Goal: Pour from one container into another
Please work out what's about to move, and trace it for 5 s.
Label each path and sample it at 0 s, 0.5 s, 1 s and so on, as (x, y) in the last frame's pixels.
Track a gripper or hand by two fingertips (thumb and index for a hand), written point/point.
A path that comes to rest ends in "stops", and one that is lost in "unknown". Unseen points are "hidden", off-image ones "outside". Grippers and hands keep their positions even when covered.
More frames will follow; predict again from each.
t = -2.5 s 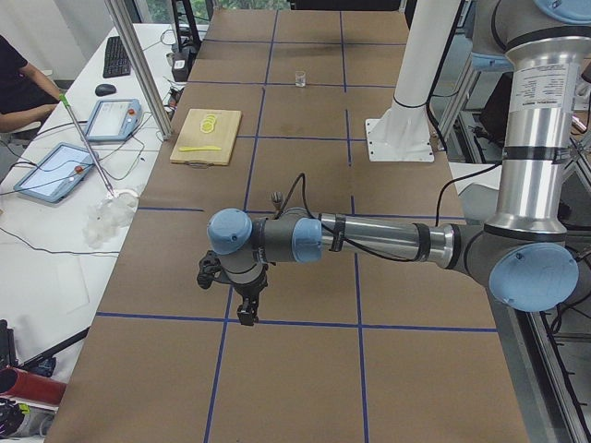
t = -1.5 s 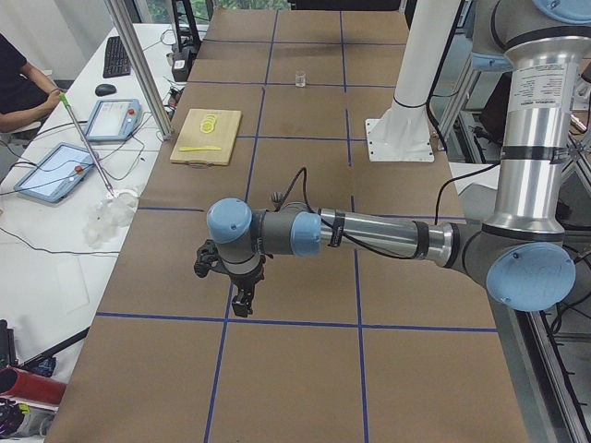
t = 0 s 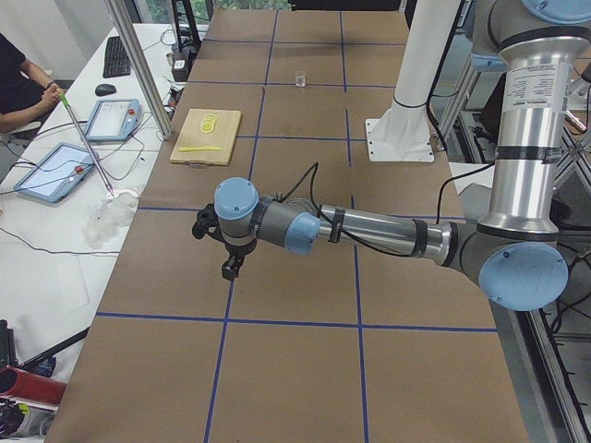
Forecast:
human hand on the right: (61, 90)/(65, 94) (61, 89)/(65, 94) (61, 89)/(65, 93) (61, 89)/(66, 93) (61, 89)/(66, 93) (61, 89)/(66, 93) (71, 78)/(76, 79) (84, 63)/(89, 61) (89, 56)/(95, 52) (87, 59)/(93, 55) (84, 64)/(90, 59)
robot's left gripper: (236, 275)/(251, 247) (245, 241)/(256, 217) (273, 219)/(280, 196) (288, 208)/(292, 186) (291, 214)/(294, 193) (290, 217)/(293, 197) (284, 216)/(286, 197) (281, 216)/(282, 197) (279, 218)/(281, 201) stops

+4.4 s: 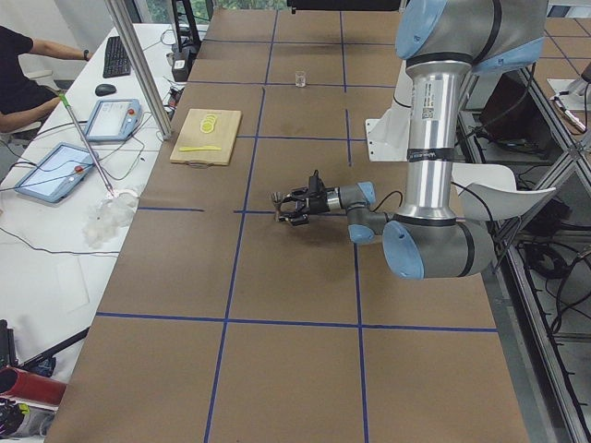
steel jigger: (277, 206) (277, 206) (277, 206) (277, 206) (277, 206) (277, 206) (277, 200) (277, 194) (277, 186) (279, 171) (280, 159)
human hand on the left: (55, 90)/(61, 94) outside outside outside outside (66, 85)/(73, 82) outside outside outside outside outside
human hand on the right: (88, 57)/(93, 54) (85, 63)/(91, 58) (82, 68)/(88, 62) (80, 71)/(87, 64) (79, 71)/(87, 64) (78, 71)/(87, 63) (75, 77)/(83, 70) (71, 83)/(78, 77) (68, 89)/(73, 84) (64, 94)/(68, 90) (61, 97)/(66, 94)
robot's left gripper: (279, 219)/(280, 202) (278, 219)/(280, 203) (279, 218)/(280, 203) (277, 219)/(279, 203) (276, 219)/(277, 204) (275, 218)/(276, 205) (274, 213)/(275, 208) (273, 204)/(274, 200) (273, 192)/(274, 188) (274, 180)/(276, 176) (277, 161)/(279, 158)

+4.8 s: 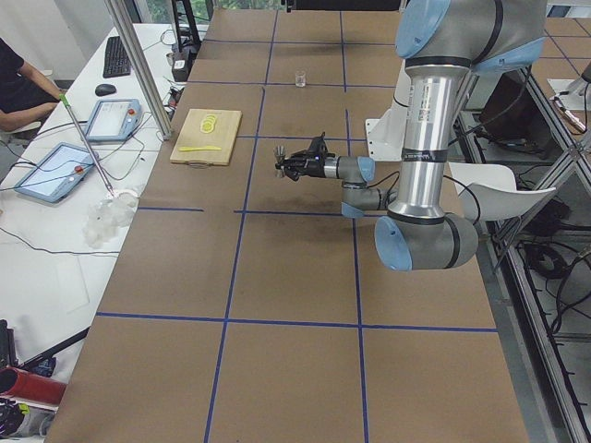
steel jigger: (280, 162) (280, 155) (281, 149) (282, 144) stops
robot's left gripper: (276, 167)/(278, 163) (278, 157)/(280, 154) (278, 151)/(280, 148) stops
robot's right gripper: (289, 14)/(283, 7) (282, 23)/(278, 16) (284, 39)/(282, 33) (293, 46)/(291, 41) (301, 57)/(299, 51) (309, 66)/(307, 57) (308, 74)/(307, 64) (307, 76)/(307, 66) (306, 82)/(306, 72) (305, 83)/(305, 74) (300, 85)/(301, 75)

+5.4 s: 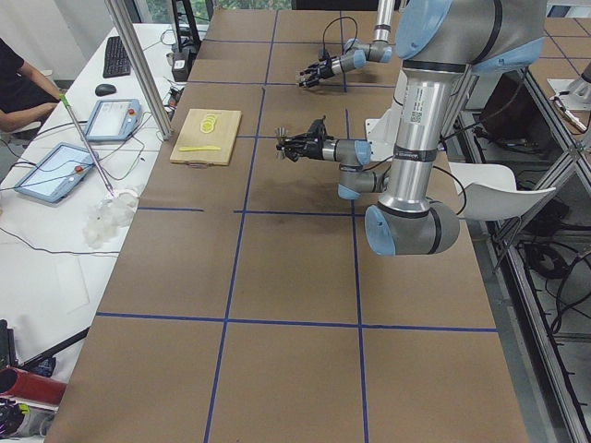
steel jigger: (282, 143) (282, 143) (282, 142) (282, 139) (282, 137) (284, 131) (287, 124) (290, 116) (292, 113) (295, 109) (297, 106)
human hand on the right: (61, 97)/(66, 95) (61, 97)/(66, 95) (62, 95)/(68, 92) (65, 92)/(71, 87) (67, 88)/(75, 81) (70, 85)/(78, 78) (72, 82)/(80, 75) (74, 79)/(81, 73) (72, 83)/(79, 76) (69, 86)/(77, 80) (67, 89)/(75, 83)
robot's left gripper: (277, 147)/(279, 144) (277, 147)/(279, 144) (277, 147)/(279, 144) (277, 146)/(279, 143) (278, 144)/(280, 140) (279, 136)/(281, 133) (283, 126)/(286, 124) (287, 120)/(290, 118) (292, 117)/(295, 115) (294, 110)/(297, 109) (294, 110)/(298, 108)
robot's right gripper: (298, 85)/(299, 75) (297, 85)/(298, 76) (296, 84)/(297, 77) (293, 83)/(294, 78) (288, 82)/(289, 76) (287, 81)/(286, 75) (289, 87)/(287, 81) (294, 84)/(292, 77) (295, 80)/(293, 72) stops

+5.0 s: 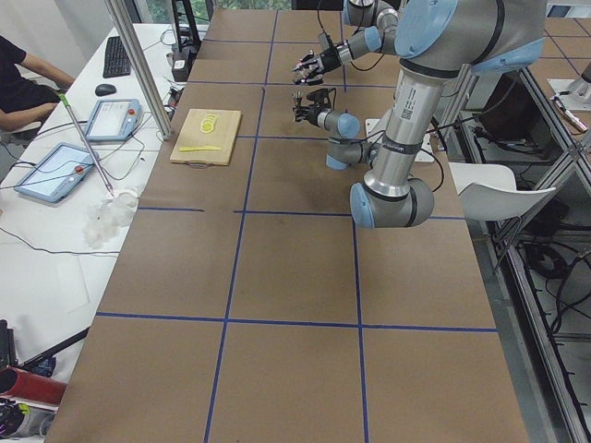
human hand on the right: (67, 89)/(75, 83) (67, 89)/(75, 83) (67, 89)/(75, 83) (67, 89)/(75, 83) outside outside outside outside outside outside (54, 93)/(49, 102)

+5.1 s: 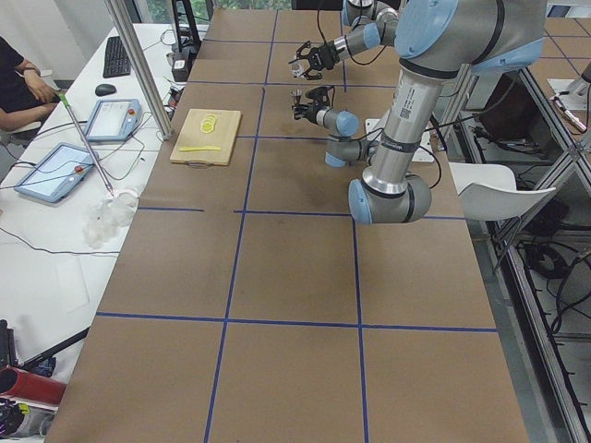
steel jigger: (296, 104) (297, 103) (297, 103) (297, 103) (297, 102) (297, 101) (297, 101) (297, 100) (294, 100) (289, 109) (284, 125)
small clear glass: (297, 70) (297, 70) (297, 70) (297, 70) (297, 69) (296, 69) (296, 69) (296, 68) (296, 66) (294, 62) (292, 57)
human hand on the right: (54, 93)/(49, 102) (61, 97)/(66, 95) stops
robot's left gripper: (293, 108)/(297, 106) (294, 107)/(297, 106) (294, 107)/(297, 106) (294, 106)/(297, 105) (294, 106)/(298, 104) (294, 105)/(298, 104) (294, 104)/(298, 103) (294, 104)/(297, 102) (291, 103)/(295, 102) (284, 102)/(288, 100) (278, 109)/(282, 107)
robot's right gripper: (292, 75)/(287, 63) (292, 75)/(287, 63) (292, 74)/(287, 62) (292, 74)/(287, 62) (292, 74)/(287, 62) (291, 73)/(287, 61) (291, 73)/(286, 61) (291, 73)/(287, 61) (291, 70)/(287, 58) (289, 68)/(287, 58) (286, 63)/(285, 54)

